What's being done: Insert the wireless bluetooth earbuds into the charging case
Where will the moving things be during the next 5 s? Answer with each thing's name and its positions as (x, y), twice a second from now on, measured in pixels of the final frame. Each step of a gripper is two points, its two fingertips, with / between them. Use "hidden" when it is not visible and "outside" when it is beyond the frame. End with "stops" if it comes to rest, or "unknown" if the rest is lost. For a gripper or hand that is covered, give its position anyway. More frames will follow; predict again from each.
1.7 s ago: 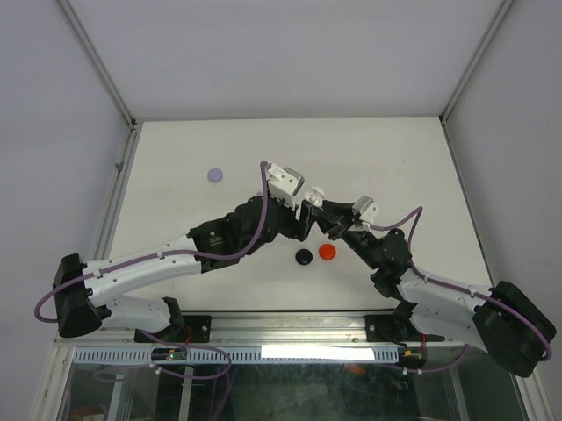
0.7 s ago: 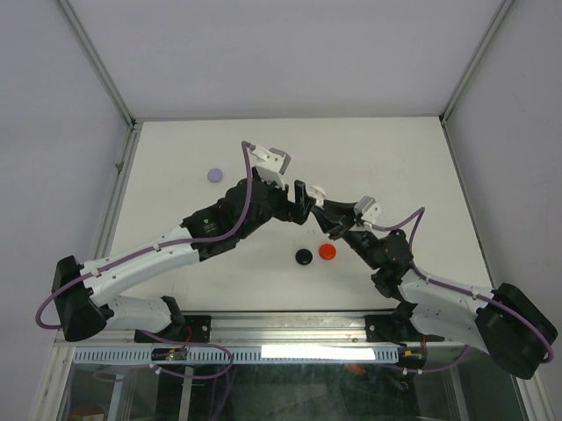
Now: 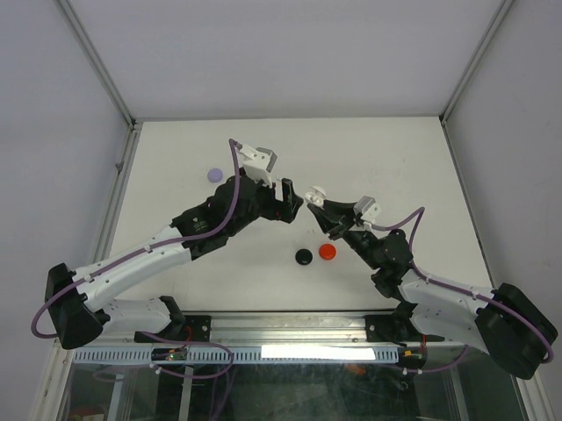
white charging case: (316, 196) (316, 196) (316, 196) (317, 195) (319, 193) (319, 193) (321, 192) (330, 195) (333, 197) stops
robot's left gripper: (275, 191)/(302, 199) (289, 188)/(316, 196) (291, 188)/(320, 195) (290, 188)/(319, 195) (284, 191)/(312, 198) (278, 189)/(307, 195) (271, 187)/(300, 191) (256, 184)/(283, 186) (269, 170)/(289, 179) (277, 169)/(289, 180) (281, 178)/(287, 184)
robot's right gripper: (310, 201)/(315, 197) (310, 201)/(314, 197) (310, 201)/(315, 197) (311, 201)/(316, 197) (313, 199)/(318, 195) (314, 199)/(319, 195) (314, 199)/(319, 195) (325, 200)/(330, 197) (328, 204)/(333, 200) stops

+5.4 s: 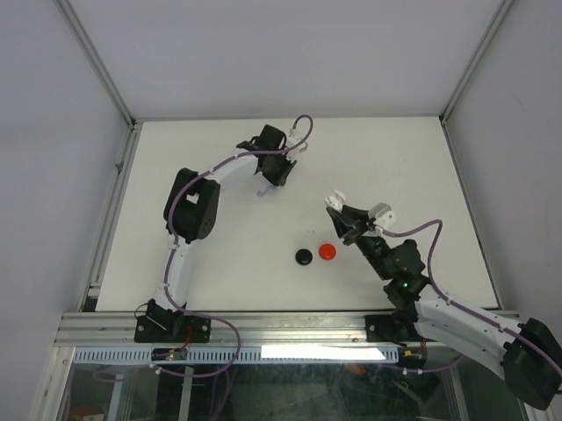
white earbud: (274, 193) hidden hidden (273, 193) hidden hidden hidden hidden hidden hidden (278, 220)
robot's left gripper: (282, 183)/(285, 185) (277, 198)/(281, 200) (270, 189)/(275, 191) (271, 185)/(276, 186) (273, 188)/(277, 190) (274, 192)/(278, 193) (280, 213)/(284, 216) (269, 219)/(276, 225) (263, 214)/(272, 221) (265, 209)/(277, 221) (274, 203)/(285, 213)

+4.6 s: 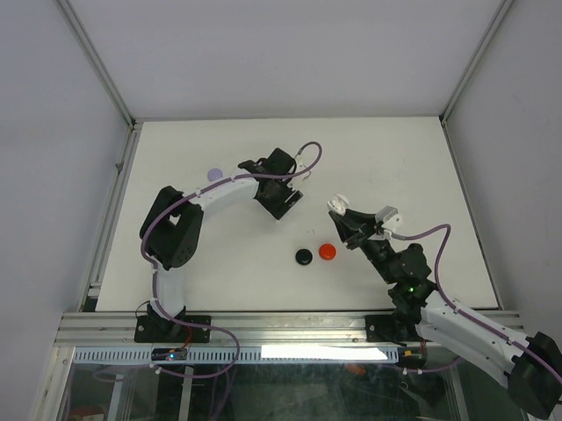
white charging case: (337, 203) (337, 203) (337, 204) (337, 204) (337, 205) (337, 205) (337, 205) (336, 205) (330, 207) (325, 204) (322, 203)
robot's left gripper: (268, 204)/(281, 217) (271, 203)/(281, 213) (264, 207)/(275, 216) (263, 210)/(274, 217) (271, 210)/(281, 217) (274, 217)/(281, 222) (275, 218)/(281, 222) (278, 219)/(281, 221) (276, 206)/(280, 208) (286, 184)/(289, 186) (302, 180)/(306, 182)
robot's right gripper: (332, 210)/(337, 207) (332, 210)/(337, 206) (332, 210)/(336, 207) (332, 210)/(336, 207) (332, 211)/(337, 208) (332, 211)/(337, 208) (332, 211)/(336, 208) (331, 212)/(336, 209) (326, 215)/(330, 212) (320, 211)/(325, 208) (317, 207)/(322, 204)

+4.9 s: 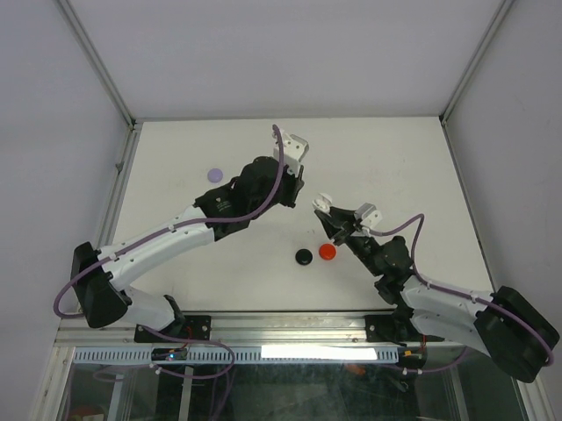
robot's left gripper: (299, 181)/(303, 183) (316, 189)/(320, 191) (322, 193)/(325, 195) (321, 193)/(324, 196) (321, 195)/(327, 200) (315, 190)/(334, 206) (293, 171)/(322, 194) (288, 176)/(307, 195) (305, 198)/(314, 215) (308, 205)/(311, 223) (285, 188)/(303, 203)
robot's right gripper: (317, 208)/(322, 204) (315, 205)/(320, 201) (315, 204)/(320, 200) (316, 204)/(320, 200) (316, 205)/(320, 201) (316, 205)/(321, 201) (318, 204)/(323, 200) (309, 209)/(313, 204) (300, 214)/(304, 209) (298, 216)/(301, 211) (314, 212)/(318, 209)

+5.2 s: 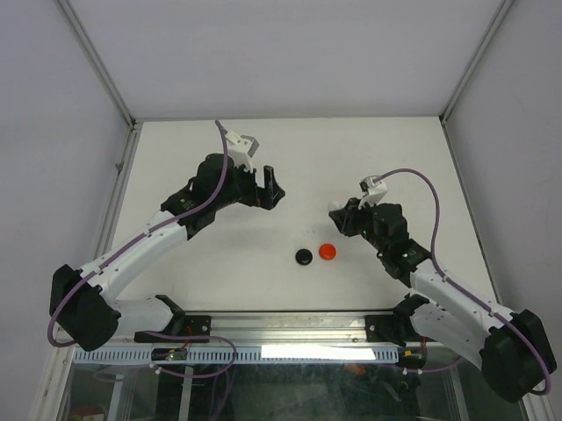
white charging case: (335, 208) hidden hidden hidden (343, 246) stops
purple charging case: hidden hidden hidden hidden (215, 175) (217, 177) (220, 181) (224, 184) hidden hidden hidden
robot's left gripper: (256, 184)/(283, 192) (211, 181)/(243, 180) (201, 183)/(232, 178) (201, 187)/(231, 181) (197, 175)/(224, 167) (202, 175)/(225, 170) (209, 176)/(223, 174) (217, 183)/(231, 183) (243, 178)/(257, 185) (273, 189)/(282, 203) (295, 206)/(297, 223)
robot's right gripper: (332, 212)/(337, 211) (345, 235)/(350, 236) (335, 247)/(342, 249) (341, 246)/(359, 252) (348, 230)/(370, 234) (348, 229)/(370, 232) (348, 229)/(370, 232) (346, 228)/(368, 231) (339, 223)/(361, 222) (327, 214)/(345, 211) (310, 212)/(321, 209)

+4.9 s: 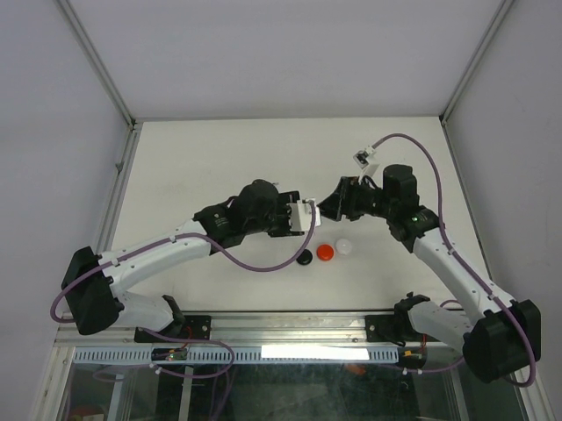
robot's left gripper: (293, 204)/(296, 221) (301, 210)/(302, 227) (302, 211)/(303, 229) (302, 201)/(307, 230) (282, 186)/(298, 210) (293, 186)/(305, 201) (306, 192)/(312, 201) (311, 194)/(312, 196) (308, 196)/(310, 200) (299, 208)/(301, 214) (299, 212)/(300, 218)
robot's right gripper: (314, 210)/(326, 207) (299, 213)/(307, 211) (298, 216)/(301, 215) (300, 217)/(303, 216) (312, 207)/(315, 205) (317, 201)/(319, 200) (320, 196)/(321, 193) (319, 197)/(320, 194) (314, 210)/(319, 201) (311, 228)/(314, 216) (305, 229)/(306, 221)

